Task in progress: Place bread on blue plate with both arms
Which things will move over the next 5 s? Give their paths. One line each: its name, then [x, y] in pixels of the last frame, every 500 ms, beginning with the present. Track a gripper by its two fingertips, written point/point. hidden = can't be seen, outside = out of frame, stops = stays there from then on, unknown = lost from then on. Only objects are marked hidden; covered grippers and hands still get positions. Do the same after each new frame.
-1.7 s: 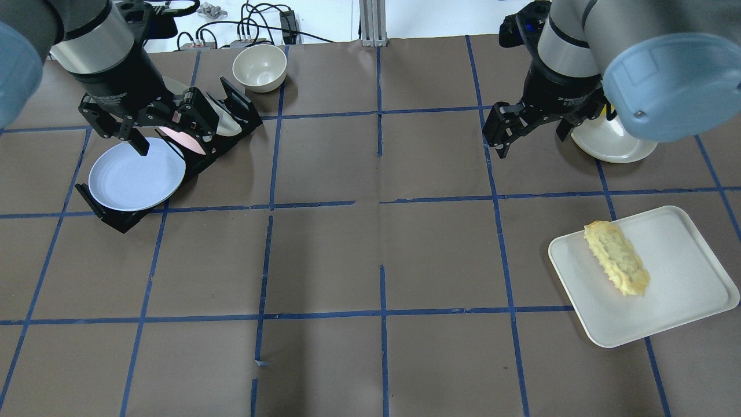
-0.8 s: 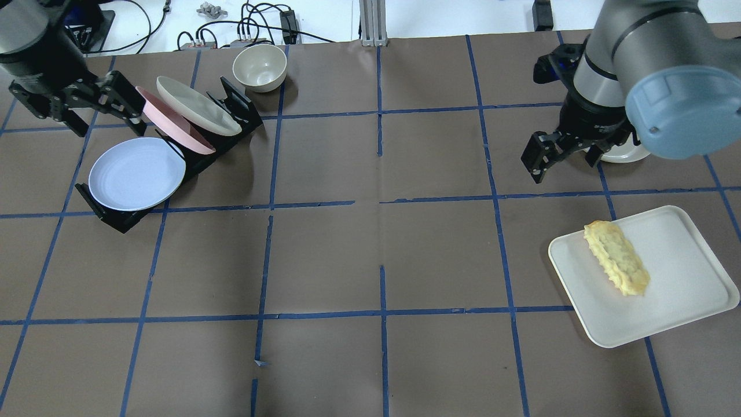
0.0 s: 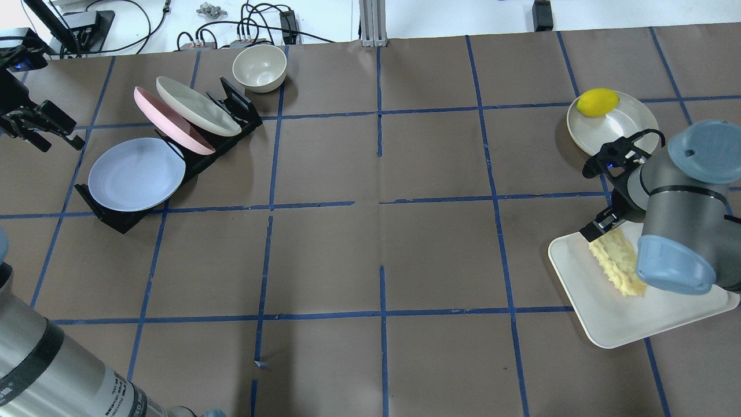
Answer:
blue plate: [137, 174] [137, 173] [137, 173] [137, 173] [122, 174] [106, 175] [98, 177] [194, 193] [287, 190] [338, 187] [356, 192]
yellow bread: [617, 257] [619, 253] [620, 248] [622, 244] [593, 233] [562, 221] [533, 211] [533, 210] [533, 211] [516, 209] [485, 203]
robot's left gripper: [49, 147]/[80, 145] [82, 168]/[108, 164] [104, 177]/[121, 172] [109, 171]/[112, 170] [98, 164]/[101, 163] [69, 164]/[73, 163] [57, 164]/[60, 163] [138, 184]/[142, 184] [252, 186]/[256, 185] [317, 181]/[321, 180] [340, 189]/[344, 188]
robot's right gripper: [590, 229]/[627, 204] [592, 244]/[627, 221] [590, 250]/[618, 233] [607, 229]/[613, 225] [587, 197]/[593, 195] [528, 182]/[535, 180] [517, 183]/[524, 181] [518, 179]/[524, 178] [518, 181]/[525, 179] [516, 183]/[522, 182] [514, 194]/[520, 193]

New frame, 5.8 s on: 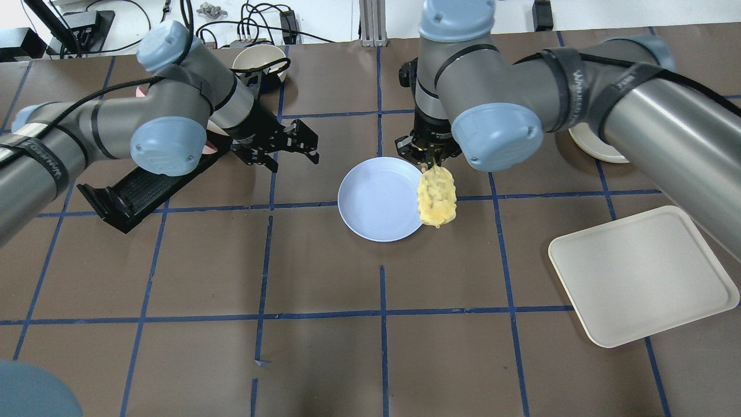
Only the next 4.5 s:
yellow bread: [437, 195] [383, 192] stops
robot's left gripper: [282, 169]/[317, 162] [211, 162]/[259, 160] [186, 156]/[240, 155] [175, 146]/[230, 146] [161, 139]/[219, 138] stops
robot's right gripper: [433, 169]/[439, 168] [378, 167]/[383, 166] [364, 179]/[373, 177] [374, 168]/[403, 160] [383, 155]/[424, 142] [469, 136]/[521, 122] [515, 167]/[569, 157] [518, 157]/[574, 147] [515, 158]/[571, 148] [513, 166]/[568, 156]

